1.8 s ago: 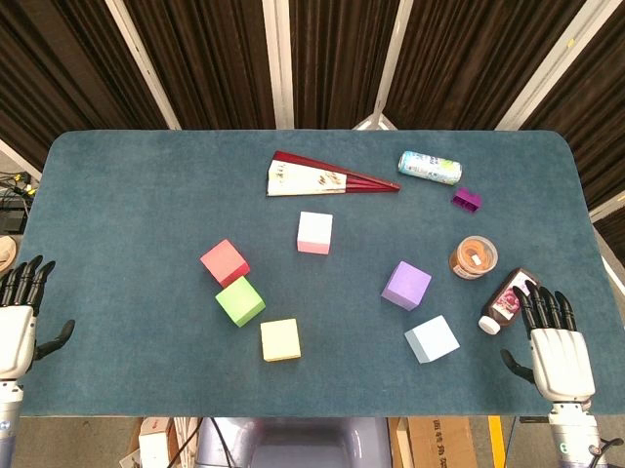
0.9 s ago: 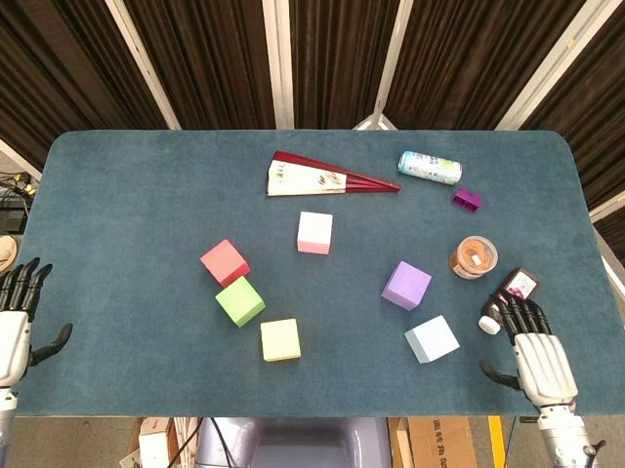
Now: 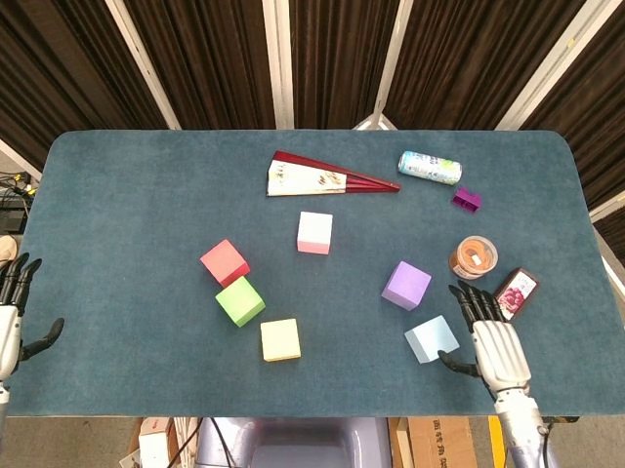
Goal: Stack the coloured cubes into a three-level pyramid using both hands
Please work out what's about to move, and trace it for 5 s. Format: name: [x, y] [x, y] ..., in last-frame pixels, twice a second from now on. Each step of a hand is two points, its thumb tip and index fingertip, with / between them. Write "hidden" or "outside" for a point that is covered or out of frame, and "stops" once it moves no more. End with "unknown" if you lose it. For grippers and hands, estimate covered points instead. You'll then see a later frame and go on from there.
purple cube: [406, 286] [406, 286] [406, 286] [406, 286] [406, 286] [397, 276] [370, 258] [360, 238] [353, 232] [348, 233] [347, 233]
left hand: [61, 319]/[41, 259] [60, 317]/[39, 258] [60, 316]/[38, 257] [61, 316]/[40, 256] [61, 317]/[39, 256] [60, 316]/[37, 256] [57, 313]/[35, 255] [52, 310]/[27, 252] stops
right hand: [438, 351]/[449, 286] [414, 333]/[422, 270] [405, 312]/[414, 257] [405, 304]/[414, 258] [404, 304]/[412, 263] [396, 295]/[404, 254] [373, 275]/[371, 234] [363, 253]/[360, 214] [357, 246]/[353, 209] [351, 247]/[347, 210] [350, 247]/[347, 210]

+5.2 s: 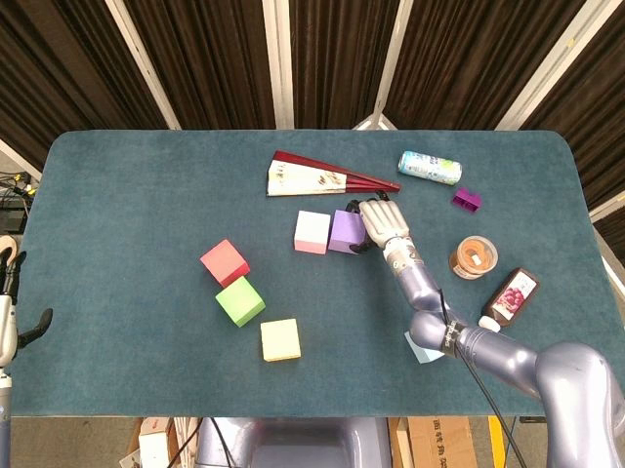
left hand: [51, 309]/[25, 252] [50, 309]/[24, 252] [51, 310]/[26, 252] [51, 310]/[25, 253] [51, 310]/[25, 253] [51, 310]/[25, 253] [51, 310]/[25, 253] [52, 310]/[26, 253] [57, 306]/[33, 248] [65, 307]/[43, 247] [88, 297]/[83, 234]
right hand: [351, 247]/[348, 210] [351, 248]/[348, 211] [351, 251]/[348, 215] [347, 252]/[345, 215] [347, 252]/[344, 215] [347, 252]/[344, 215] [346, 255]/[339, 209] [349, 259]/[340, 207] [401, 266]/[400, 206] [454, 308]/[461, 244] [480, 340]/[493, 278]

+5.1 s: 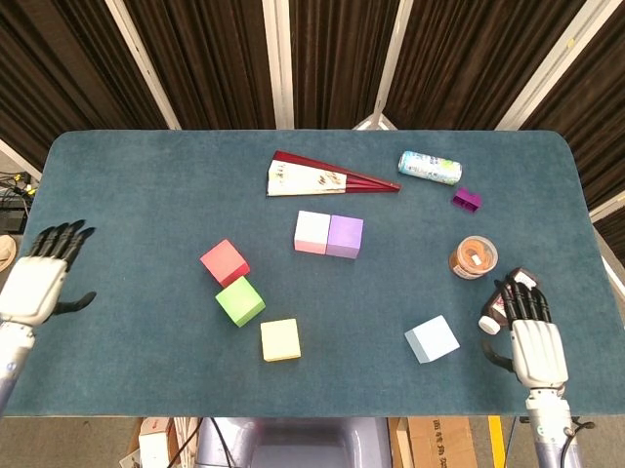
red cube: [226, 263] [226, 263] [226, 263] [226, 263] [226, 263] [226, 263] [226, 263] [222, 261] [216, 257] [213, 236] [232, 222]
left hand: [95, 293]/[94, 229] [167, 260]/[194, 206] [207, 261]/[242, 214] [212, 257]/[246, 209] [208, 274]/[245, 227] [209, 280]/[243, 239] [212, 279]/[239, 245] [208, 276]/[233, 244] [202, 272]/[226, 240] [202, 253]/[218, 215] [223, 240]/[232, 200]
right hand: [482, 341]/[495, 281] [499, 335]/[520, 280] [507, 340]/[532, 283] [506, 342]/[531, 285] [511, 341]/[538, 286] [510, 342]/[538, 286] [509, 341]/[539, 287] [510, 340]/[542, 286] [511, 339]/[544, 285] [507, 339]/[538, 285] [506, 337]/[537, 284]

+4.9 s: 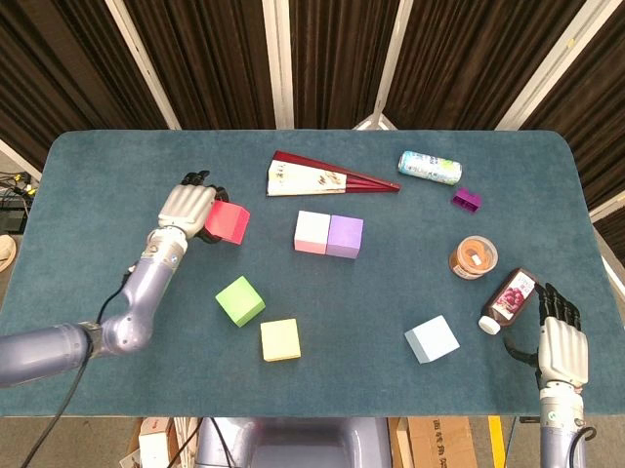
red cube: [227, 221] [253, 224] [263, 224] [266, 222] [271, 227] [270, 230] [270, 230] [270, 231] [269, 229] [268, 226] [276, 224]
left hand: [217, 240]/[227, 200] [247, 241]/[253, 203] [258, 240]/[261, 203] [262, 239]/[264, 202] [268, 244]/[271, 204] [269, 246]/[274, 201] [267, 246]/[275, 201] [266, 246]/[276, 207] [267, 244]/[275, 209] [267, 240]/[273, 205] [276, 239]/[282, 204]

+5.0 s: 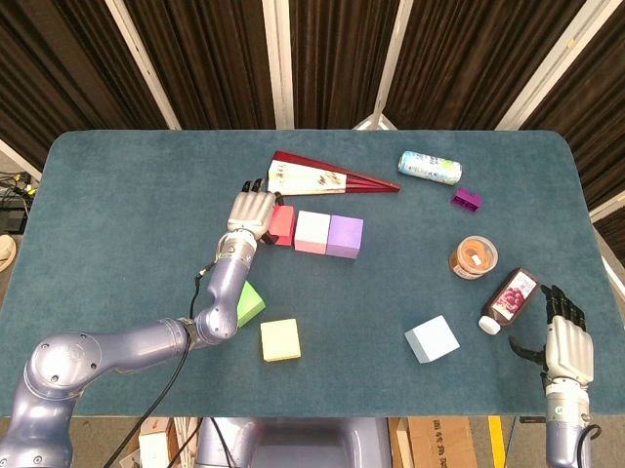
left hand: [276, 239]/[282, 204] [278, 240]/[284, 206] [279, 242]/[285, 208] [280, 241]/[286, 207] [283, 241]/[288, 208] [284, 241]/[289, 207] [285, 241]/[290, 205] [284, 244]/[291, 201] [284, 245]/[293, 194] [271, 227]/[285, 166] [163, 253]/[162, 188]
right hand: [510, 336]/[542, 286] [510, 336]/[542, 285] [511, 336]/[542, 285] [512, 336]/[544, 286] [513, 336]/[545, 286] [513, 335]/[545, 285] [514, 335]/[547, 285] [514, 335]/[546, 285] [514, 335]/[546, 285] [507, 339]/[536, 286] [482, 344]/[491, 283]

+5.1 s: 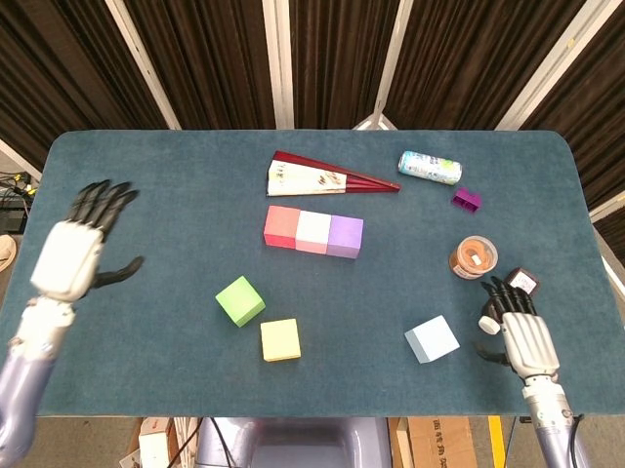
light blue cube: [432, 339] [432, 339] [432, 339] [428, 339] [430, 339] [430, 339] [429, 339] [428, 338] [430, 333] [429, 303] [415, 247]
left hand: [142, 258]/[138, 192] [97, 290]/[82, 230] [89, 291]/[68, 234] [93, 289]/[72, 233] [89, 286]/[66, 230] [82, 282]/[56, 227] [80, 281]/[53, 226] [82, 281]/[57, 229] [82, 281]/[60, 231] [82, 283]/[63, 233] [83, 288]/[70, 237]
right hand: [477, 345]/[482, 283] [463, 347]/[455, 287] [447, 353]/[434, 296] [439, 356]/[424, 305] [451, 365]/[436, 310] [439, 362]/[424, 307] [433, 357]/[417, 310] [431, 355]/[417, 313] [434, 351]/[422, 311] [432, 322]/[423, 281] [417, 266]/[411, 221]

